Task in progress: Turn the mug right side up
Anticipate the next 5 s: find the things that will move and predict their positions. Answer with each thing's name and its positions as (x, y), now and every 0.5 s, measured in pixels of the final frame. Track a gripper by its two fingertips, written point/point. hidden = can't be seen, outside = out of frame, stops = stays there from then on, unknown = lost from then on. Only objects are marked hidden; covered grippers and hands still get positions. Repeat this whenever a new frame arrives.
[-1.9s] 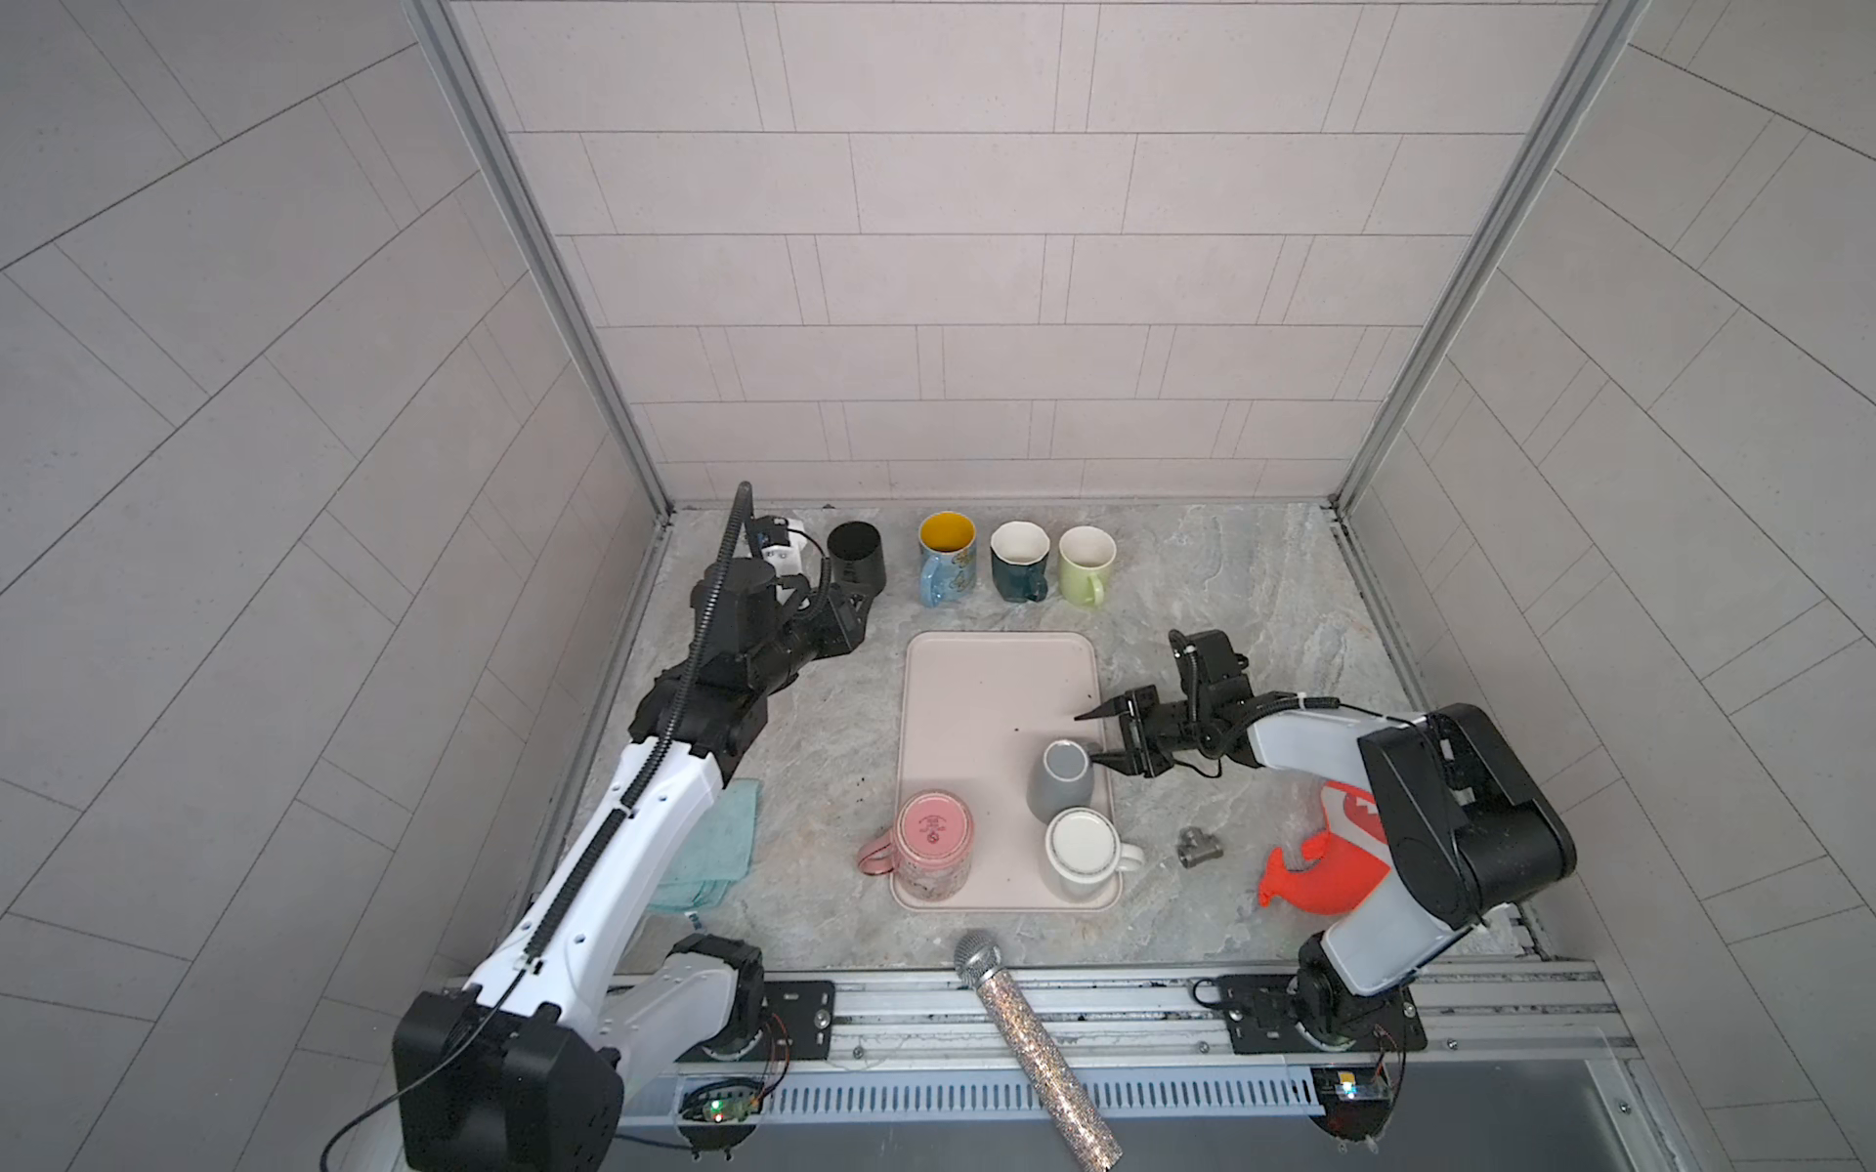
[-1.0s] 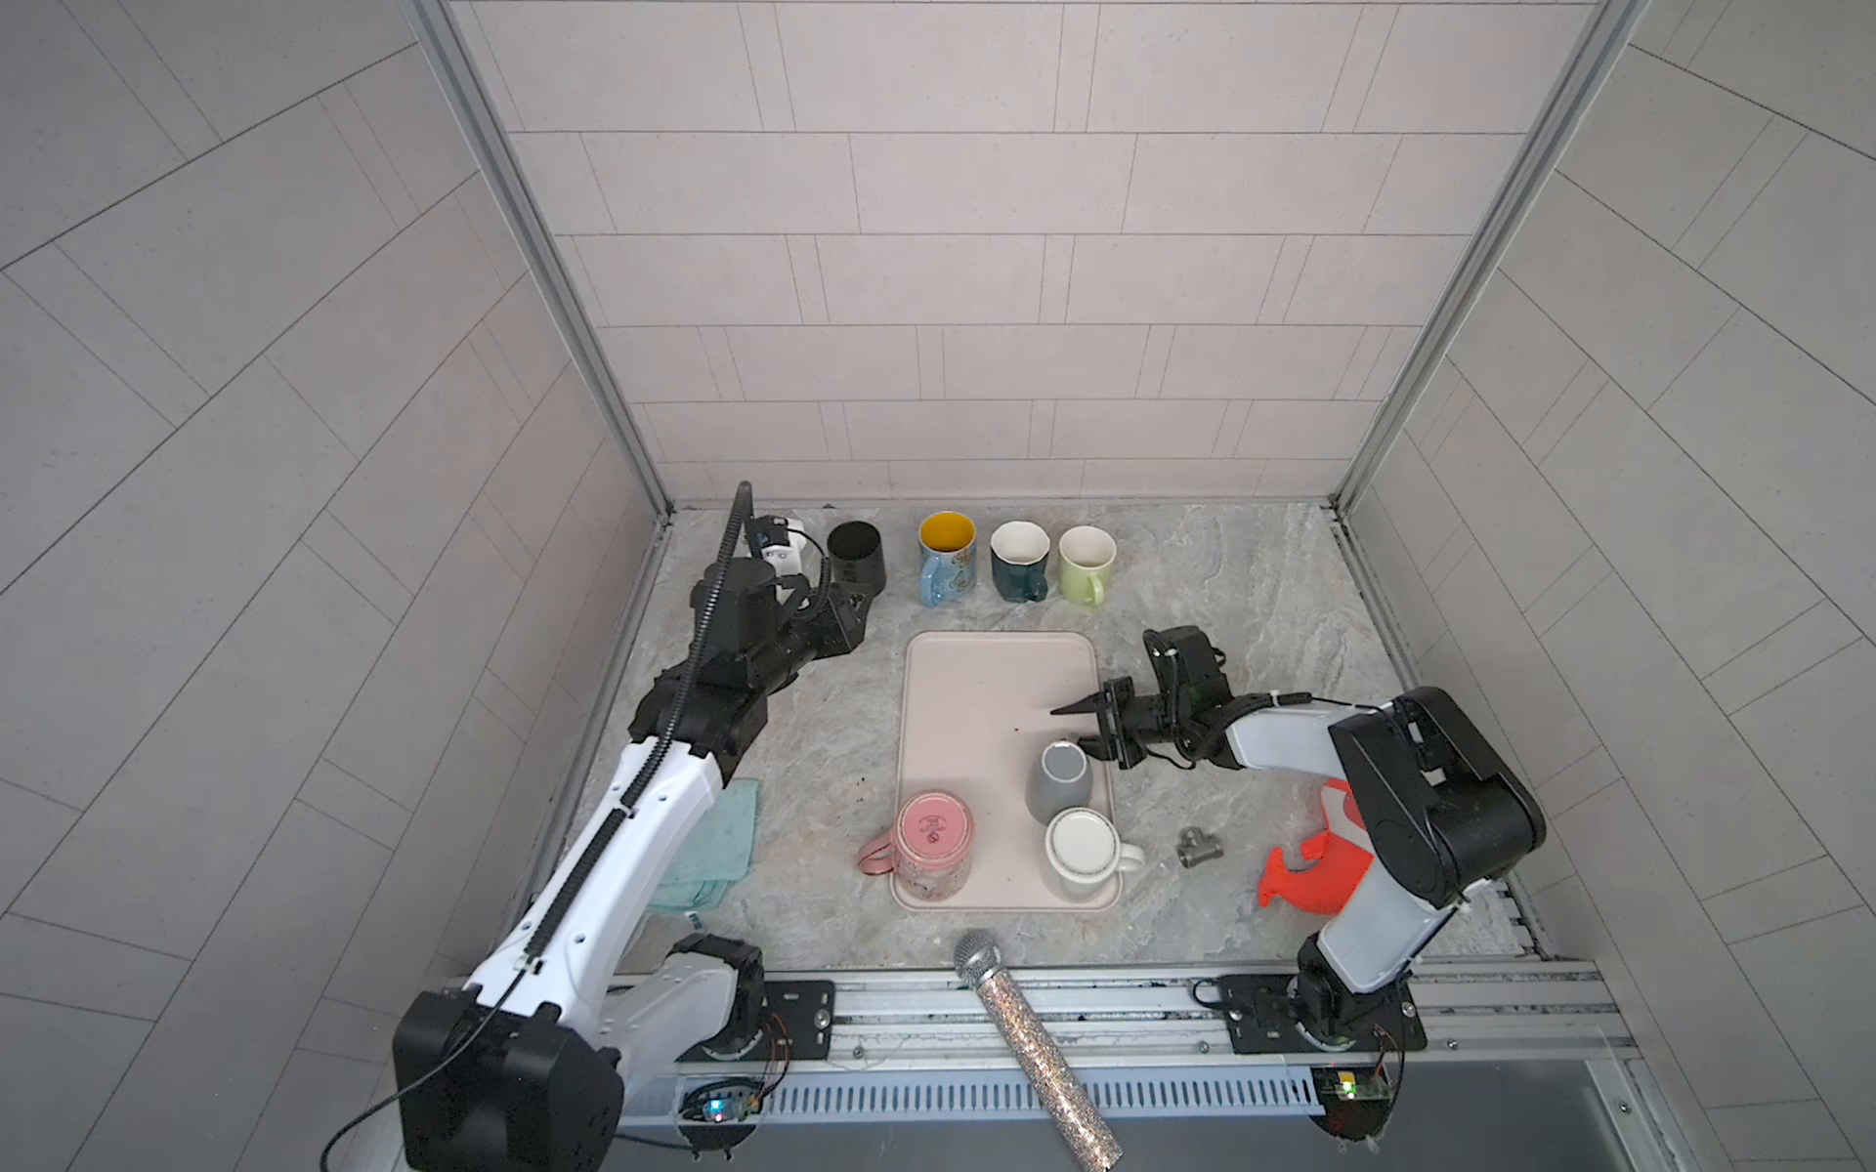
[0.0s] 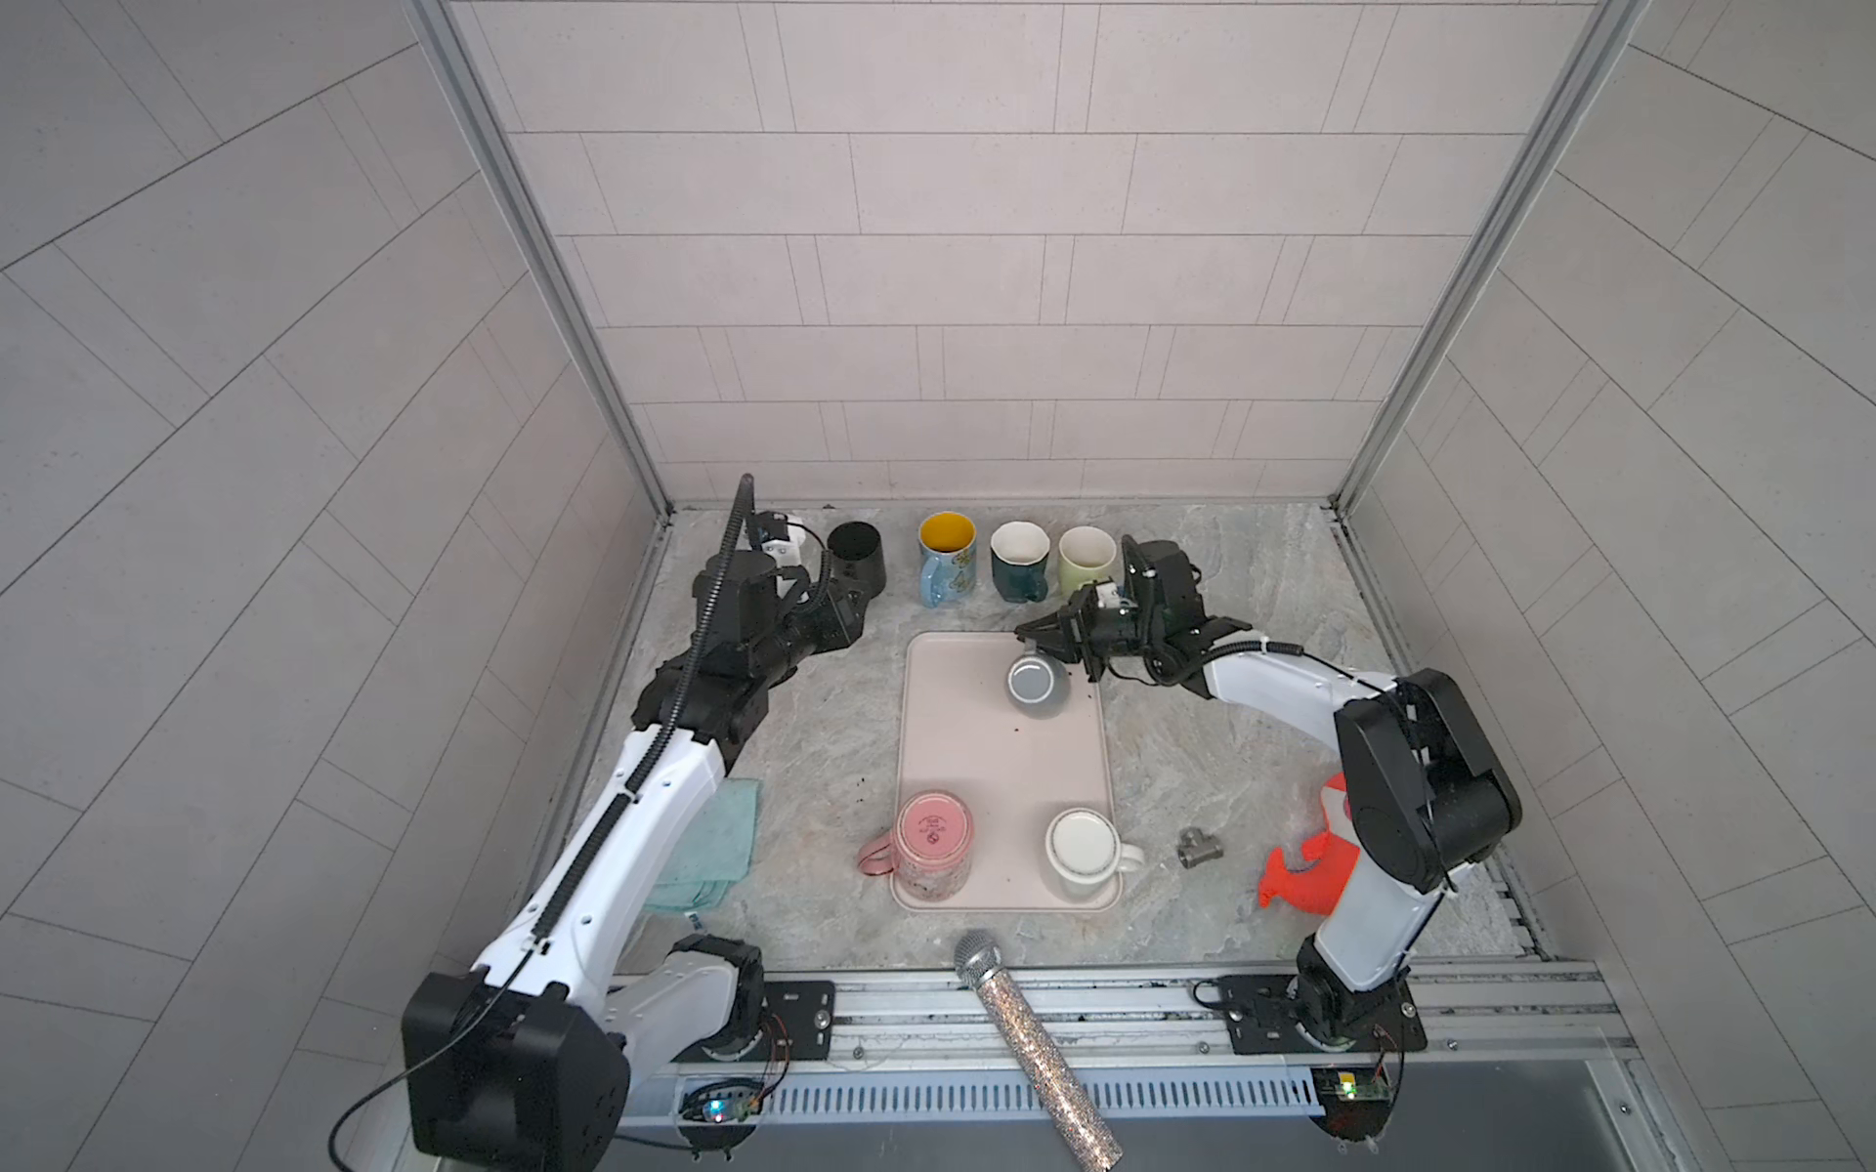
grey mug: (1038, 683) (1028, 673) (1017, 636) (1002, 616) (995, 610) (990, 611) (986, 615) (976, 613) (929, 592) (815, 601) hidden
left gripper: (873, 586)/(862, 609) (905, 566)/(896, 585) (958, 571)/(950, 586) (988, 593)/(982, 615) (1001, 614)/(993, 638) (1003, 628)/(994, 648) (1003, 630)/(995, 646) (993, 626)/(987, 638) (918, 598)/(912, 612) (816, 588)/(810, 606) (807, 585)/(797, 598)
right gripper: (1014, 630)/(1032, 648) (982, 635)/(998, 648) (988, 653)/(1003, 662) (983, 661)/(998, 667) (980, 665)/(994, 673) (982, 671)/(998, 680) (984, 663)/(1004, 678) (996, 643)/(1021, 678) (1038, 656)/(1076, 709) (1050, 656)/(1085, 711) (1058, 652)/(1089, 708)

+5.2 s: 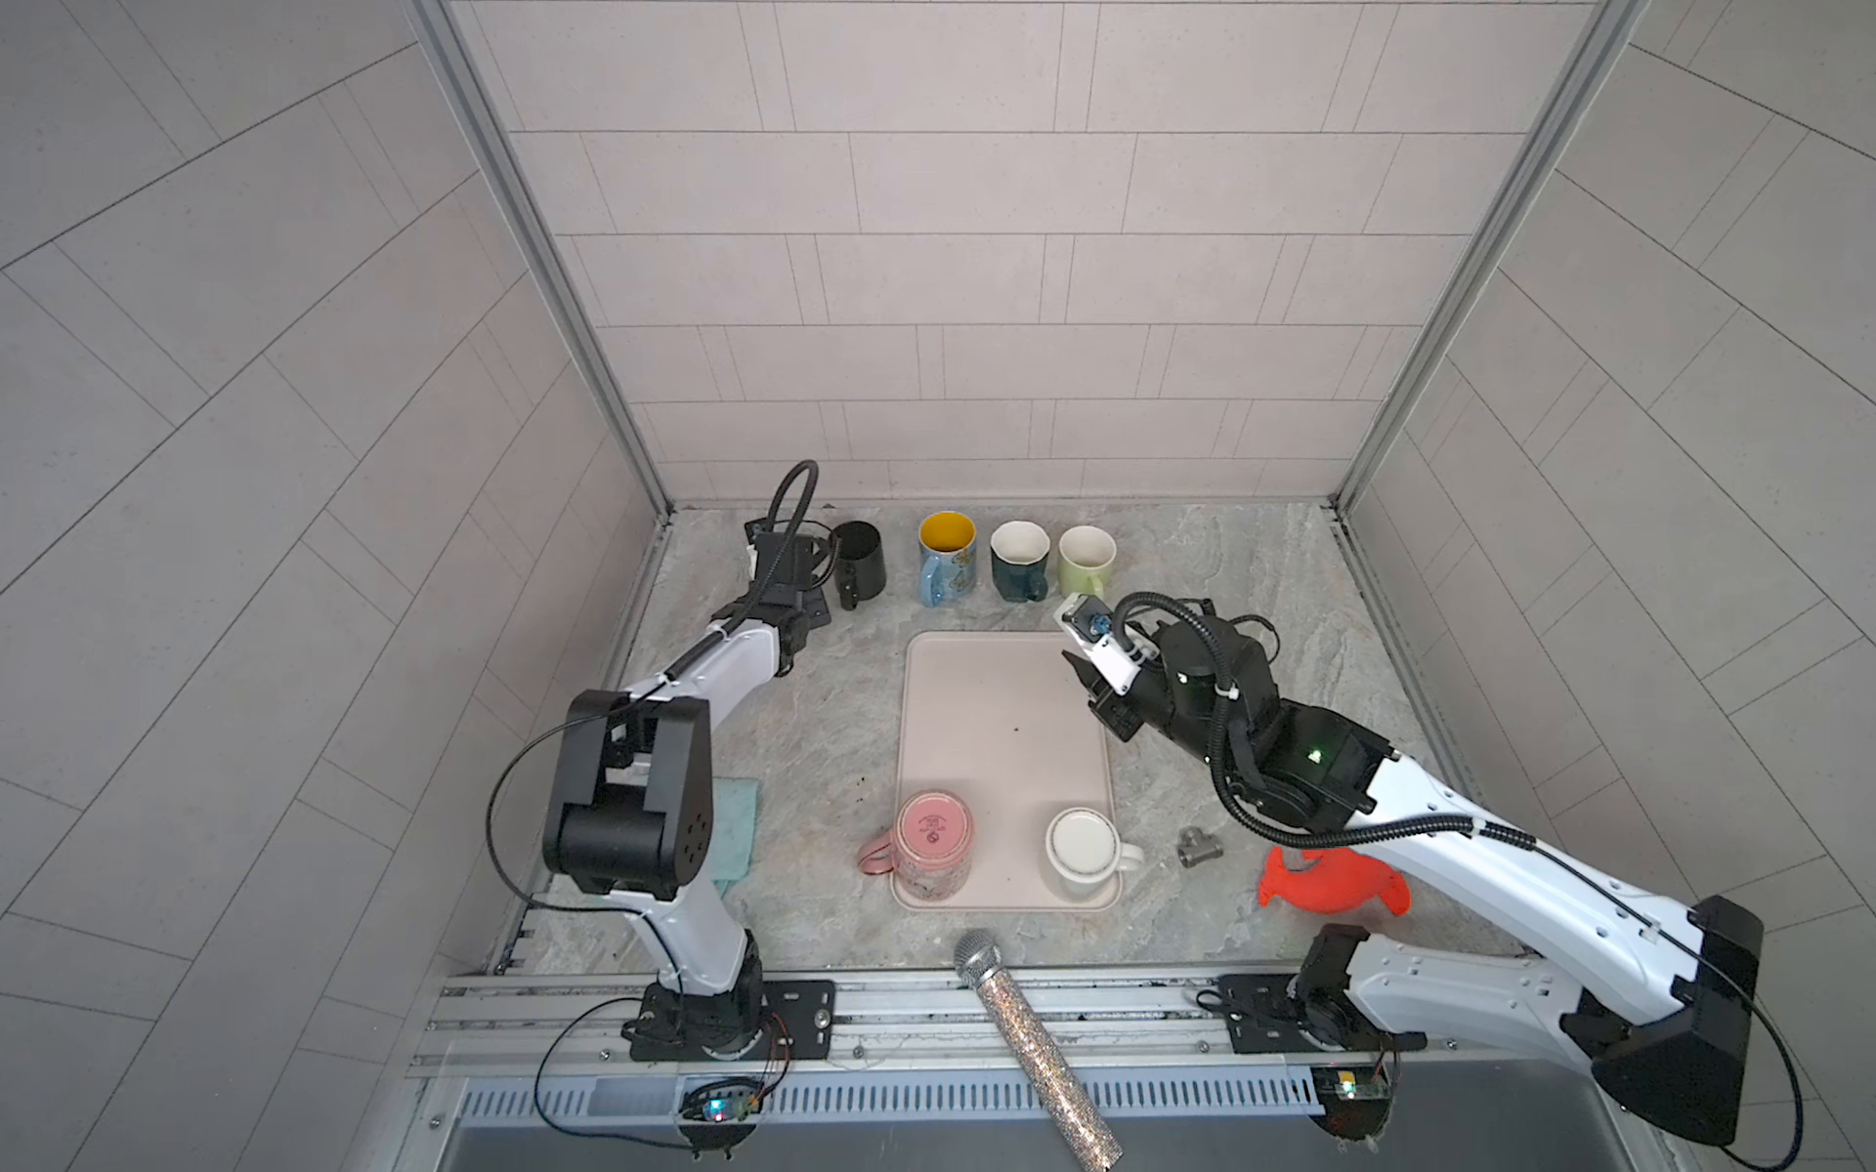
left gripper: (803, 583)/(791, 595) (807, 582)/(791, 592) (812, 583)/(789, 592) (816, 583)/(785, 592) (820, 585)/(785, 594) (823, 588)/(788, 597) (828, 586)/(805, 607) (826, 585)/(812, 619) stops
right gripper: (1061, 650)/(1091, 706) (1072, 649)/(1098, 704) (1073, 648)/(1099, 703) (1073, 648)/(1099, 703) (1077, 644)/(1104, 697) (1083, 637)/(1112, 686) (1120, 649)/(1146, 673) (1149, 705)/(1179, 731) (1147, 762)/(1178, 810) (1133, 806)/(1162, 867) (1111, 803)/(1134, 867)

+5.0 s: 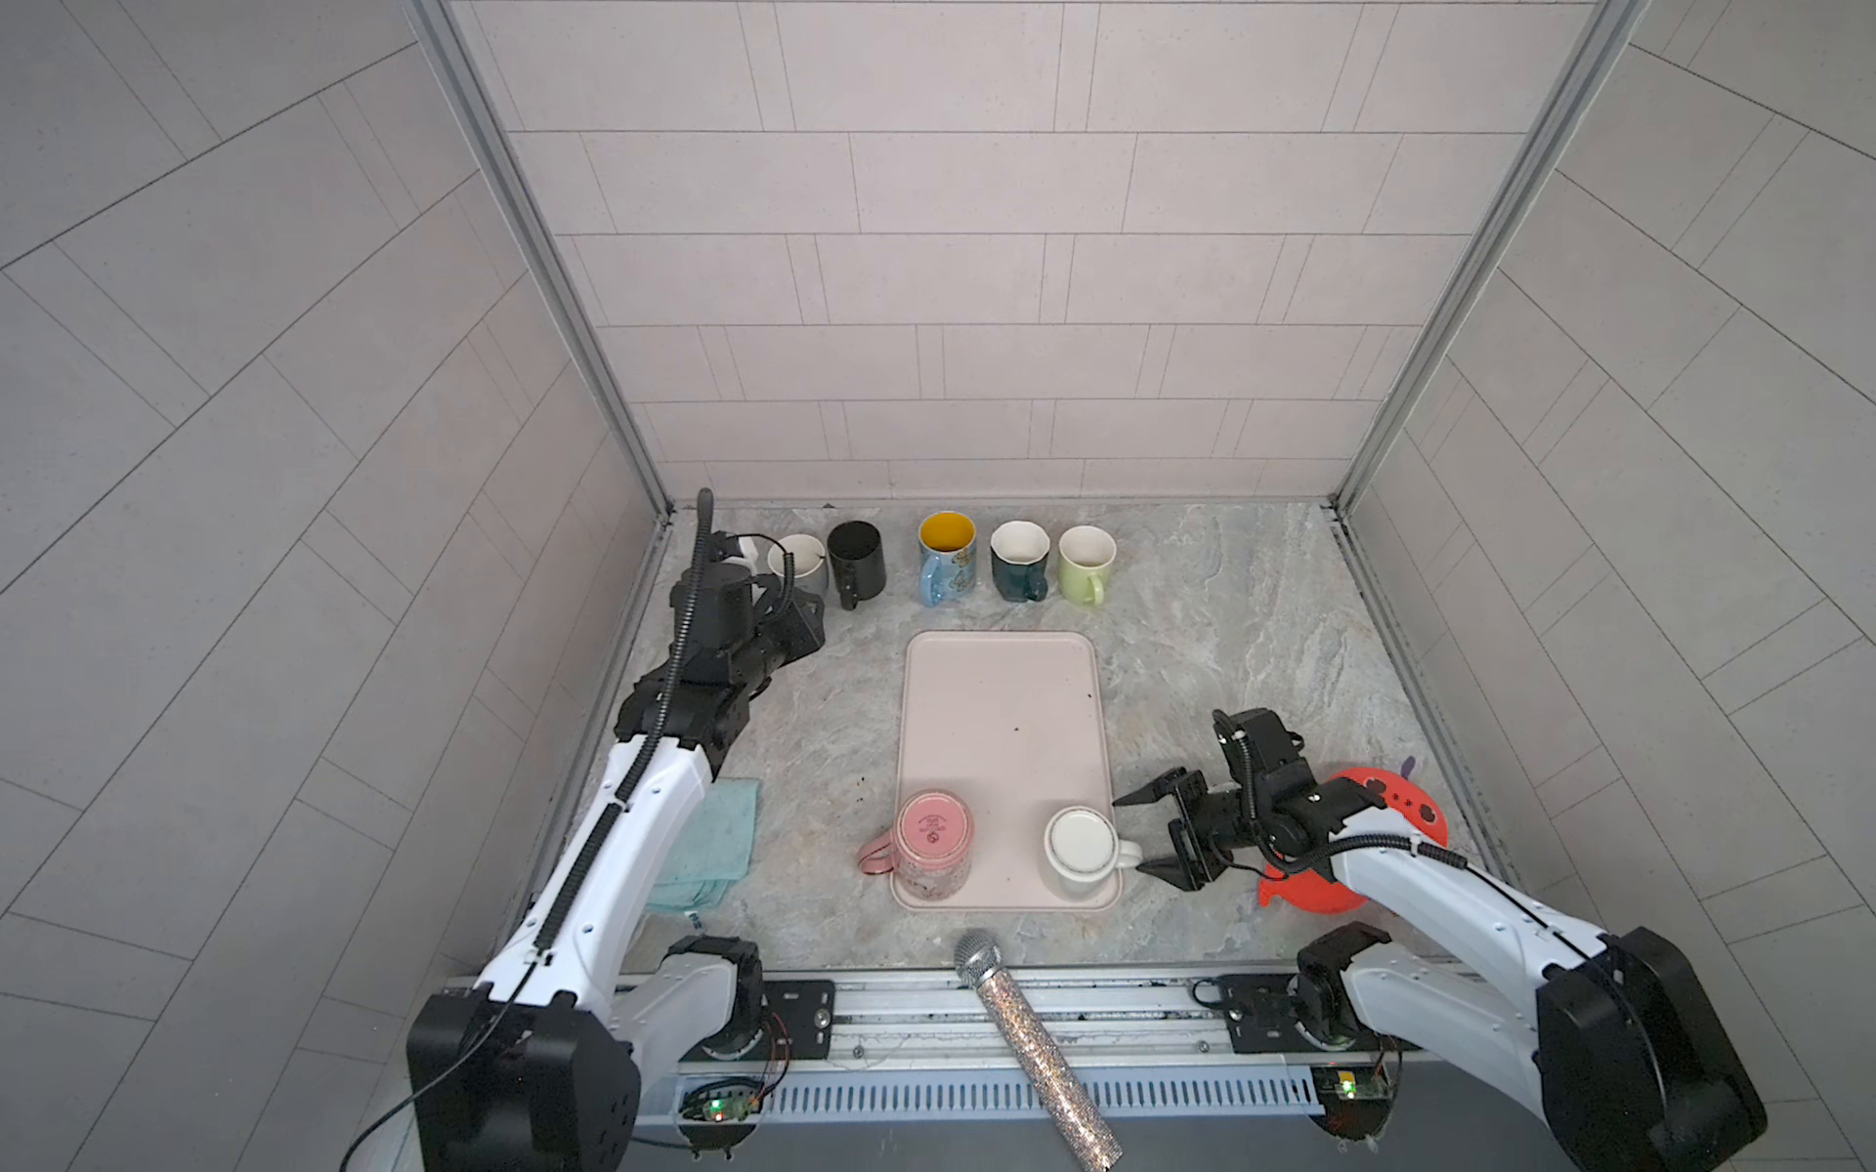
white mug with red interior: (1085, 853) (1079, 847) (1076, 841) (1078, 811) (1080, 778) (1080, 737) (1076, 698) (1059, 673) stops
left gripper: (824, 595)/(812, 630) (821, 598)/(809, 633) (818, 598)/(809, 633) (823, 596)/(813, 630) (829, 593)/(818, 626) (855, 575)/(844, 605) (919, 566)/(910, 587) (986, 602)/(974, 617) (1018, 629)/(1006, 650) (1030, 652)/(1016, 676) (1037, 673)/(1020, 696)
right gripper: (1111, 803)/(1134, 867) (1102, 803)/(1117, 847) (1096, 797)/(1114, 832) (1084, 760)/(1102, 789) (1072, 721)/(1089, 743) (1051, 684)/(1068, 699) (1028, 678)/(1043, 689) (1015, 697)/(1031, 705) (1007, 715)/(1024, 722) stops

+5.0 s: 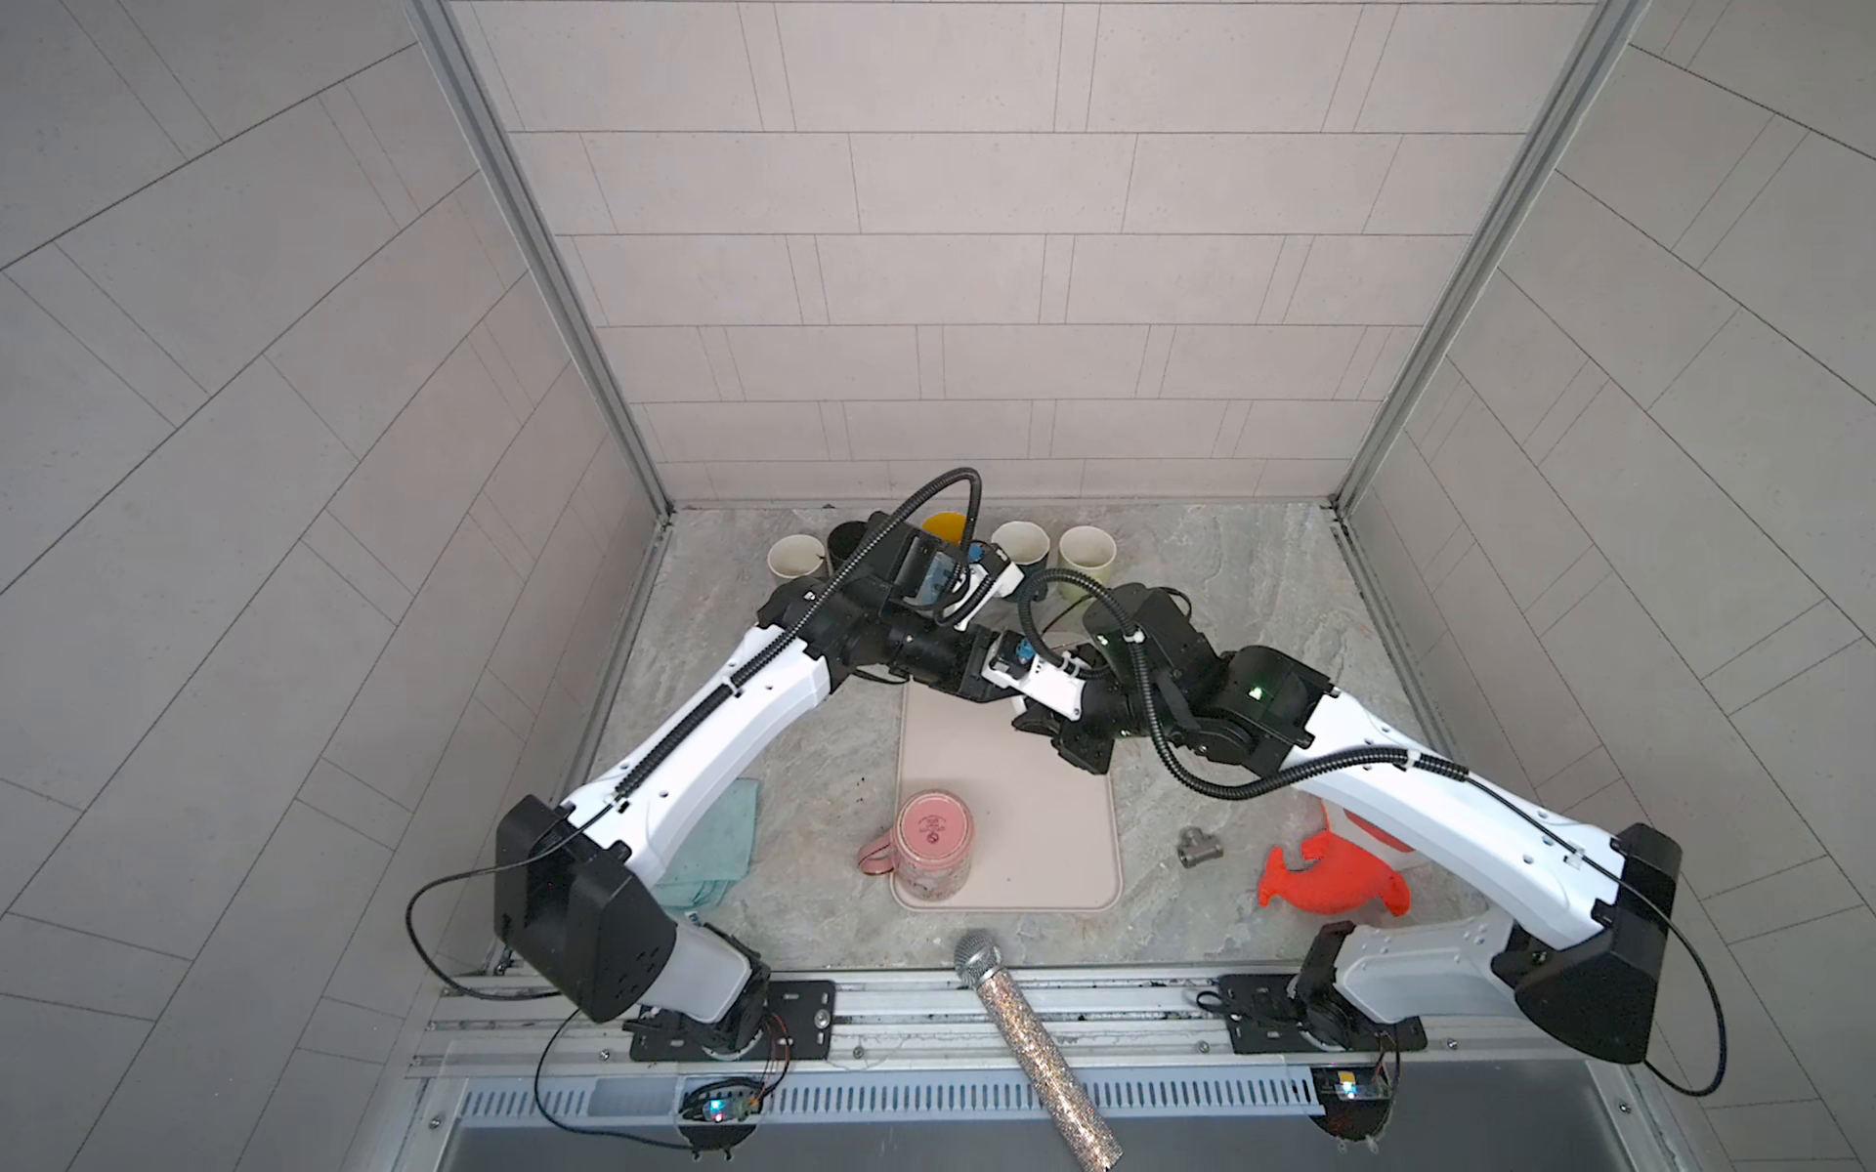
white mug with red interior: (1055, 680) (1055, 680) (1055, 680) (1055, 683) (1051, 718) (1033, 706) (981, 681) (920, 656) (888, 653) (868, 639) (862, 642)
left gripper: (1038, 674)/(1020, 697) (1038, 674)/(1020, 697) (1035, 671)/(1020, 694) (1032, 671)/(1017, 691) (1036, 702)/(1026, 720) (1021, 693)/(1015, 708) (972, 673)/(966, 688) (915, 653)/(909, 668) (885, 659)/(878, 674) (871, 653)/(862, 668) (871, 659)/(859, 671)
right gripper: (1011, 721)/(1026, 727) (1011, 721)/(1029, 730) (1011, 709)/(1044, 741) (1014, 709)/(1044, 741) (1019, 693)/(1044, 730) (1027, 689)/(1053, 727) (1041, 690)/(1067, 729) (1055, 691)/(1082, 732) stops

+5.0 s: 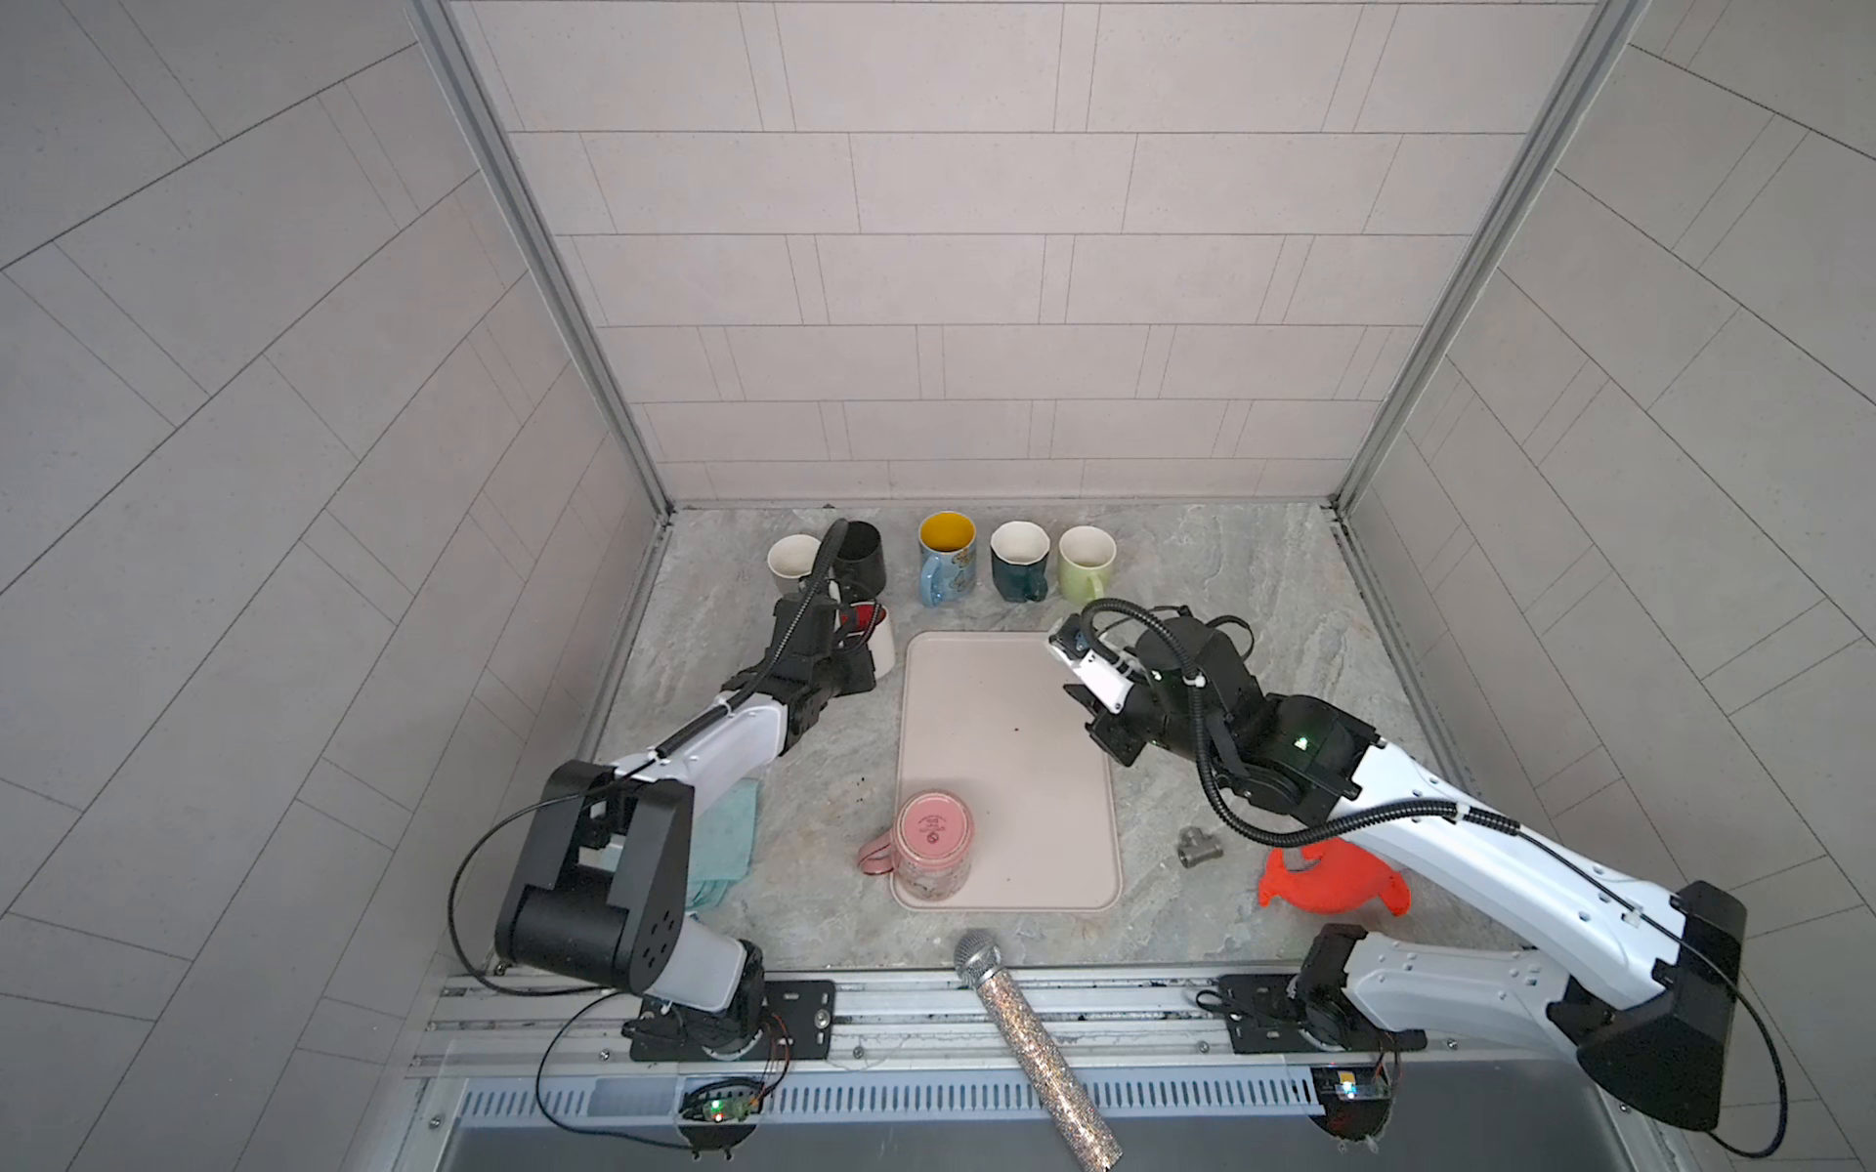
left gripper: (871, 659)/(859, 671) (871, 656)/(859, 668) (873, 659)/(859, 671) (876, 671)/(853, 683) (871, 665)/(847, 691) (847, 656)/(841, 697) (850, 727)/(821, 759) (832, 756)/(803, 829) (853, 788)/(847, 835) (864, 803)/(852, 855) (874, 817)/(865, 866)

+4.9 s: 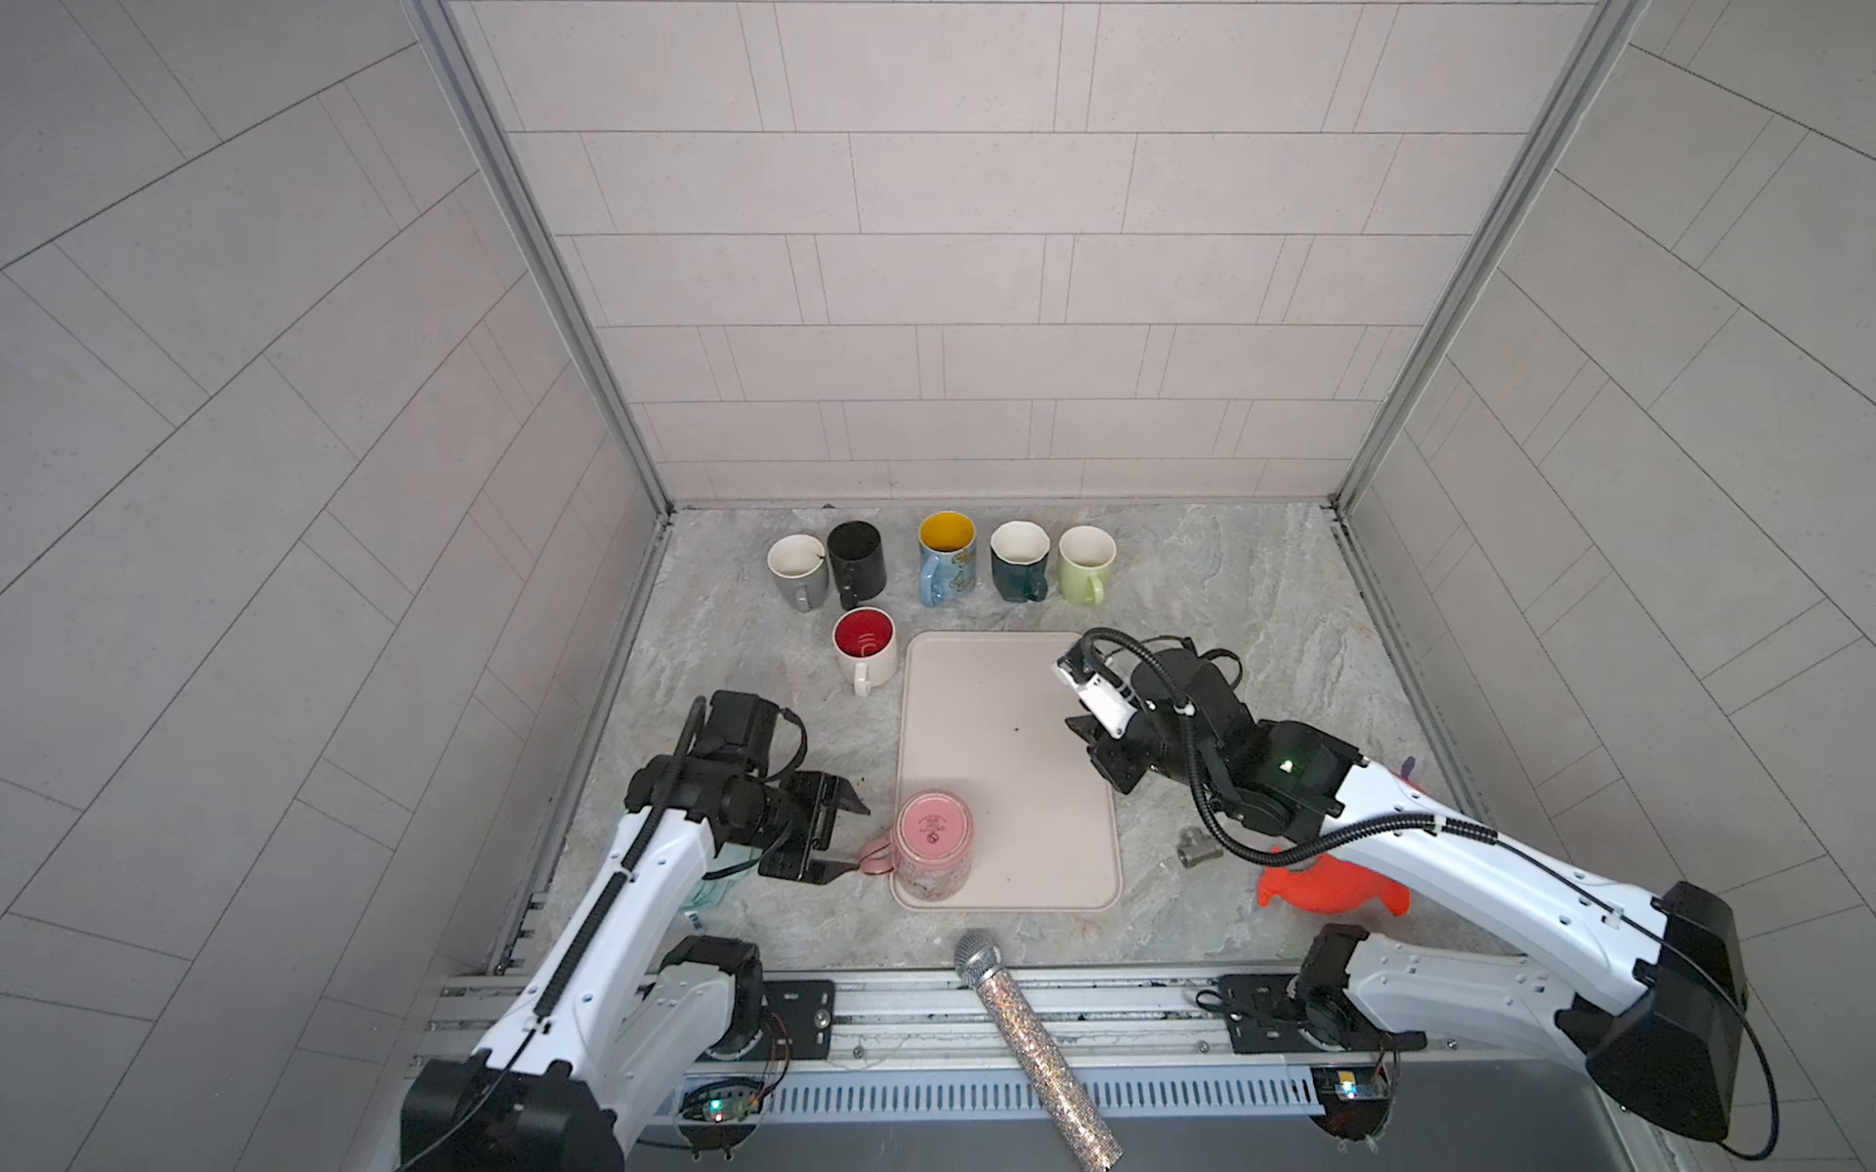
pink mug: (926, 844) (926, 843) (926, 840) (928, 836) (935, 809) (933, 763) (932, 732) (950, 710) (972, 675) (981, 665) (985, 662)
left gripper: (871, 815)/(862, 864) (885, 822)/(876, 868) (894, 817)/(886, 858) (897, 813)/(892, 839) (913, 768)/(901, 790) (933, 708)/(918, 730) (961, 680)/(946, 700) (992, 689)/(978, 708) (1018, 711)/(1003, 726) stops
right gripper: (1064, 721)/(1088, 753) (1064, 718)/(1087, 752) (1064, 718)/(1084, 750) (1064, 718)/(1082, 750) (1065, 718)/(1082, 750) (1068, 710)/(1082, 743) (1076, 690)/(1088, 725) (1077, 674)/(1083, 708) (1059, 659)/(1050, 689) (1045, 661)/(1034, 694) (1038, 665)/(1026, 700)

